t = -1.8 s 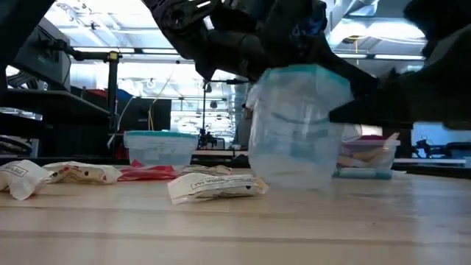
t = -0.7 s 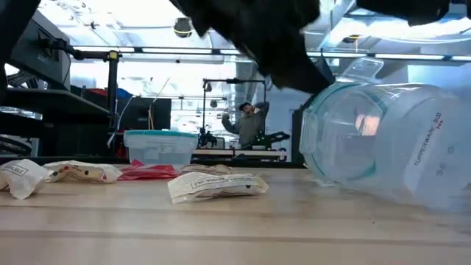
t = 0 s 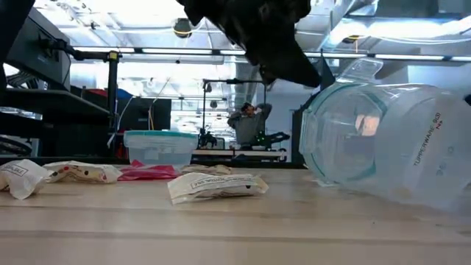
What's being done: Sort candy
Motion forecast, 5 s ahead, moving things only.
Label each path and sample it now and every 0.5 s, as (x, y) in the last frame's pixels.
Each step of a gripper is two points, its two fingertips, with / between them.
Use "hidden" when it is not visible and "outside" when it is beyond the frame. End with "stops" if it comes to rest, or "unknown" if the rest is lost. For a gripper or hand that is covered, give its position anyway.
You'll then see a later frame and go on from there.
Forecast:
tall clear plastic container: (394, 144) (375, 138) (350, 114) (343, 120) (337, 126) (332, 130) (329, 132) (300, 136) (271, 139) stops
small teal-rimmed lid: (343, 132) (324, 127) (331, 70) (322, 80) (313, 90) (303, 101) (291, 114) (270, 121) (249, 128) (243, 131) (241, 133)
left gripper: (321, 83)/(313, 87) (327, 99)/(305, 118) (355, 53)/(327, 85) (344, 64)/(320, 92) (334, 75)/(313, 99) (315, 85)/(299, 102) (286, 96)/(272, 99) (271, 102)/(261, 104) (257, 109)/(249, 109) (251, 111)/(243, 111) (247, 112)/(238, 112)
right gripper: outside (437, 175)/(449, 186) (366, 183)/(387, 196) (365, 185)/(383, 195) (364, 187)/(379, 195) (362, 188)/(375, 195) (358, 190)/(372, 195) (323, 181)/(336, 189) (288, 172)/(299, 183) (318, 160)/(327, 167) (345, 145)/(352, 148)

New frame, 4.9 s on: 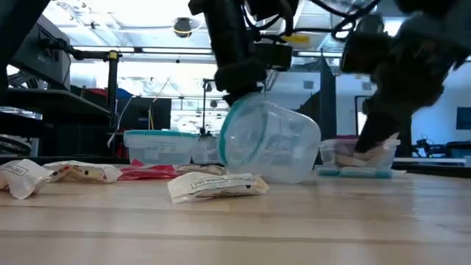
tall clear plastic container: (272, 140) (269, 141) (266, 143) (298, 140) (322, 140) (322, 140) (308, 138) (310, 129) (312, 120) (330, 132) (320, 136)
small teal-rimmed lid: (242, 133) (235, 134) (228, 135) (243, 131) (258, 127) (258, 127) (258, 125) (255, 122) (252, 120) (258, 119) (258, 121)
white candy packet: (218, 188) (218, 188) (218, 188) (211, 187) (206, 186) (206, 186) (200, 186) (199, 188) (198, 190) stops
left gripper: (249, 112)/(240, 112) (241, 111)/(233, 111) (234, 110)/(225, 110) (238, 112)/(230, 114) (249, 101)/(242, 104) (230, 102)/(224, 105) (249, 99)/(238, 103) (248, 98)/(237, 101) (247, 96)/(236, 99) (251, 96)/(240, 98) (249, 89)/(238, 91)
right gripper: (354, 150)/(361, 153) (309, 124)/(316, 128) (263, 98)/(271, 104) (300, 83)/(309, 91) (325, 71)/(333, 77) (376, 85)/(386, 93) (371, 103)/(379, 141) (375, 86)/(380, 128) (379, 68)/(381, 115) (369, 73)/(379, 96) (379, 100)/(387, 130)

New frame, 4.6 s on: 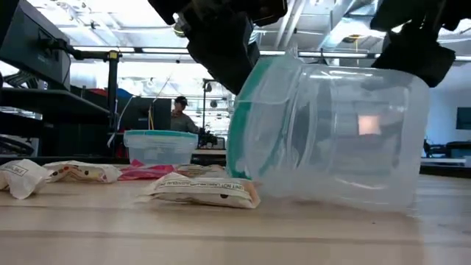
tall clear plastic container: (335, 136) (316, 136) (291, 137) (265, 139) (245, 140) (245, 140) (249, 140) (253, 140) (246, 138) (240, 136) (224, 129)
small teal-rimmed lid: (259, 119) (258, 121) (253, 111) (249, 100) (245, 92) (245, 92) (249, 93) (253, 96) (249, 95) (246, 95) (230, 82)
left gripper: (252, 96)/(241, 98) (249, 87)/(237, 90) (253, 81)/(243, 84) (257, 74)/(249, 78) (260, 71)/(254, 74) (258, 77)/(251, 80) (257, 84)/(249, 87) (274, 70)/(246, 81) (302, 62)/(254, 79) (304, 92)/(269, 97) (300, 85)/(265, 91)
right gripper: (366, 75)/(379, 92) (383, 107)/(389, 140) (370, 123)/(377, 146) (357, 140)/(365, 153) (342, 151)/(350, 156) (313, 141)/(324, 147) (296, 131)/(306, 134) (296, 125)/(304, 125) (295, 124)/(302, 129) (282, 116)/(278, 135) (265, 94)/(249, 128)

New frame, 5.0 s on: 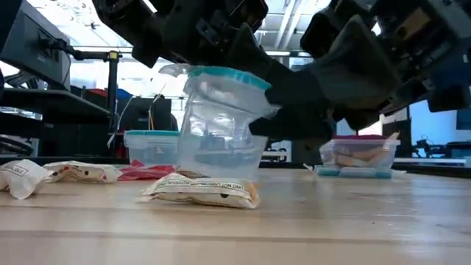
tall clear plastic container: (224, 129) (211, 135) (211, 136) (209, 138) (209, 138) (210, 125) (252, 124) (293, 124) (317, 126) (339, 127) (347, 127)
small teal-rimmed lid: (230, 82) (217, 91) (214, 93) (210, 95) (209, 96) (210, 81) hidden hidden hidden (255, 167) (255, 167)
white candy packet: (201, 191) (201, 191) (201, 191) (201, 191) (201, 191) (201, 191) (233, 223) (256, 227) stops
left gripper: (300, 85)/(265, 91) (284, 83)/(255, 90) (251, 73)/(230, 80) (194, 59)/(187, 65) (176, 65)/(170, 70) (173, 68)/(167, 73) (170, 71)/(164, 77) stops
right gripper: (265, 94)/(249, 128) (258, 83)/(249, 114) (263, 89)/(260, 113) (270, 98)/(273, 115) (260, 96)/(259, 129) (258, 93)/(251, 116) (269, 78)/(268, 106) (262, 97)/(269, 118) (282, 106)/(292, 120) (291, 103)/(305, 114) (316, 110)/(335, 118)

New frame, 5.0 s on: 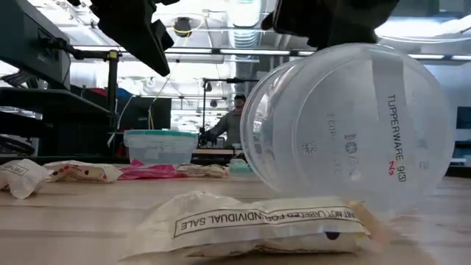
tall clear plastic container: (347, 127) (344, 127) (297, 123) (260, 132) (260, 144) (258, 145) (258, 145) (258, 145) (258, 145) (258, 145) hidden
wide clear container with teal lid: (160, 149) (160, 149) (160, 149) (160, 149) (160, 149) (160, 149) (160, 149) (160, 149) (161, 144) (213, 100) (238, 76)
left gripper: (169, 72)/(163, 77) (169, 71)/(163, 77) (158, 52)/(152, 57) (144, 29)/(139, 34) (140, 34)/(134, 39) (150, 51)/(145, 56) (153, 99)/(146, 99) (157, 146)/(147, 141) (158, 135)/(148, 130) (175, 71)/(181, 61) (179, 33)/(200, 16)
right gripper: (316, 110)/(335, 118) (313, 129)/(331, 132) (284, 127)/(293, 127) (259, 133)/(263, 132) (262, 137)/(267, 133) (268, 84)/(274, 75) (267, 58)/(267, 71) (266, 31)/(260, 66) (272, 31)/(263, 67) (324, 40)/(339, 61) (377, 48)/(397, 64)

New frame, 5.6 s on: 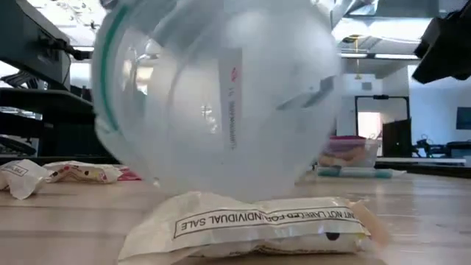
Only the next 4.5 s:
wide clear container with teal lid: (217, 85) (249, 79) (232, 85) (239, 87) (246, 104) (253, 121) (260, 138) (260, 138) (260, 138) (255, 138)
left gripper: (166, 37)/(195, 11) (195, 15)/(221, 0) (263, 48)/(258, 22) (261, 22)/(250, 11) (264, 40)/(253, 35) (266, 58)/(255, 58) (269, 77)/(258, 82) (281, 77)/(269, 83) (294, 78)/(280, 84) (291, 79)/(278, 85)
right gripper: (414, 52)/(413, 77) (447, 15)/(470, 48) (354, 52)/(346, 132) (318, 144)/(330, 174) (334, 124)/(333, 166) (349, 104)/(336, 157) (365, 85)/(339, 149) (362, 83)/(334, 144) (359, 81)/(328, 139) (361, 97)/(352, 124)

